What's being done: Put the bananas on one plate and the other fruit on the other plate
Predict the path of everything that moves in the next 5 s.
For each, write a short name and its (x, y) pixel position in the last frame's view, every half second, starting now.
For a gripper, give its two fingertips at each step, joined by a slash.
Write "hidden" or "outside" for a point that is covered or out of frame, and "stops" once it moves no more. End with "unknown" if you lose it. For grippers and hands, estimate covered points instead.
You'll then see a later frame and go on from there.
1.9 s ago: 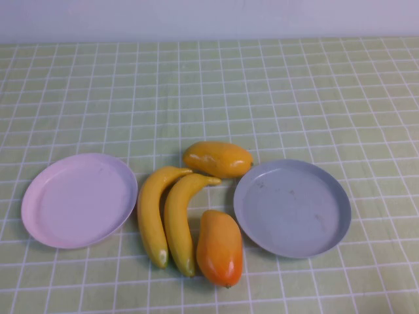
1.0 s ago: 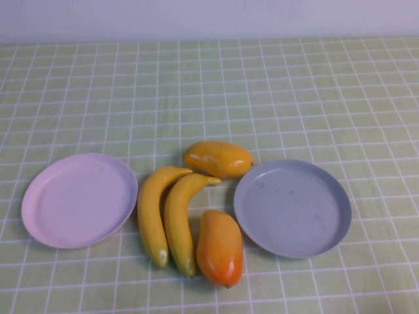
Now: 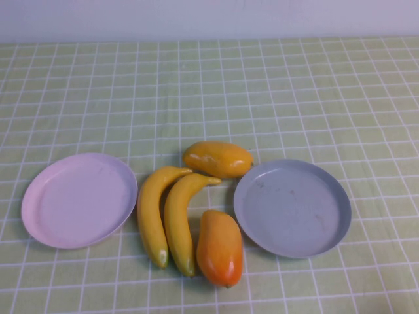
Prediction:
yellow-orange mango: (218, 159) (218, 159) (218, 159) (218, 159) (218, 159) (217, 159) (213, 146) (178, 112) (92, 163) (65, 191) (61, 203)
robot's left gripper: outside (0, 228)/(0, 228) (138, 180)/(138, 180) (181, 133)/(181, 134) (214, 116)/(214, 152) (231, 142)/(229, 176) (224, 148)/(222, 175) (178, 92)/(198, 115) (83, 139)/(116, 153) (53, 177)/(87, 183) (52, 193)/(84, 202)

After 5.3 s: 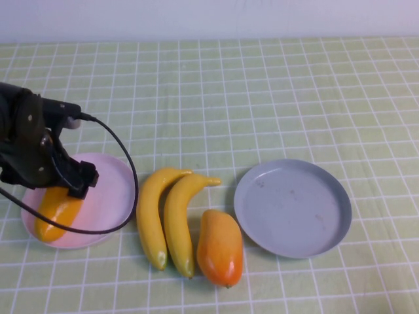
red-orange mango: (220, 248) (220, 248) (220, 248) (218, 248) (215, 248) (181, 217) (131, 178) (103, 182) (99, 186) (110, 189) (114, 190)
robot's left gripper: (41, 185)/(83, 194) (76, 174)/(120, 181) (207, 202)/(249, 219) (212, 227)/(252, 244) (201, 237)/(239, 254) (207, 221)/(242, 238) (104, 165)/(142, 171) (88, 179)/(124, 184) (77, 179)/(118, 190) (101, 157)/(104, 158) (66, 147)/(66, 147)

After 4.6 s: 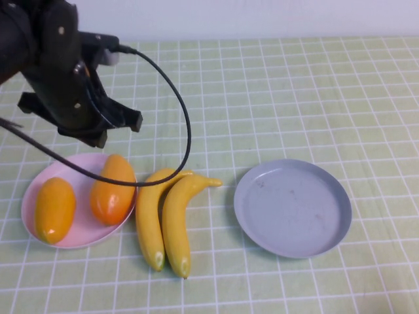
robot's left gripper: (98, 141)/(99, 141) (57, 162)/(57, 162) (33, 223)/(33, 223) (37, 248)/(37, 248) outside outside outside stops
robot's right gripper: outside outside outside outside outside outside outside outside outside outside (375, 187)/(375, 187)

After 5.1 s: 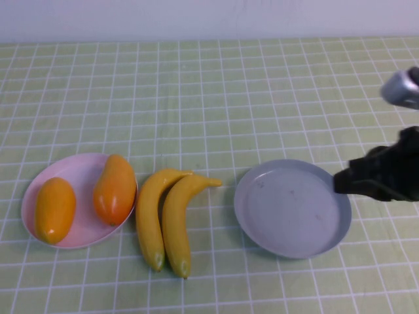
yellow banana: (177, 219) (177, 219) (177, 219) (197, 219) (210, 214) (222, 180) (284, 184) (311, 206) (302, 206) (299, 205) (299, 205)
robot's right gripper: (340, 184)/(340, 184) (215, 204)/(216, 204) (164, 196)/(192, 194) (168, 204)/(197, 203) (186, 215)/(211, 211) (187, 177)/(206, 171) (284, 165)/(306, 161) (281, 196)/(302, 194) (280, 201)/(314, 198) (211, 170)/(244, 168) (142, 220)/(173, 213)

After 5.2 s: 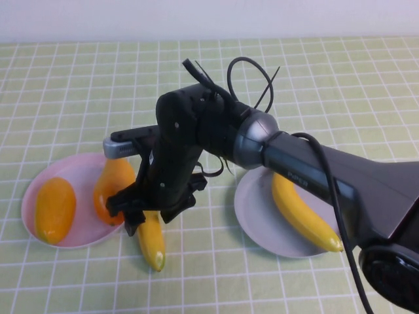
yellow banana: (151, 213) (156, 212) (167, 183) (203, 149) (246, 162) (255, 181) (264, 200) (268, 207) stops
robot's right gripper: (131, 229)/(161, 220) (144, 233)/(171, 221) (154, 214)/(172, 205) (184, 141)/(204, 134) (245, 202)/(265, 195) (248, 220)/(267, 213) (252, 221)/(277, 211) (246, 209)/(260, 203) (320, 214)/(321, 214) (369, 252)/(369, 251) outside

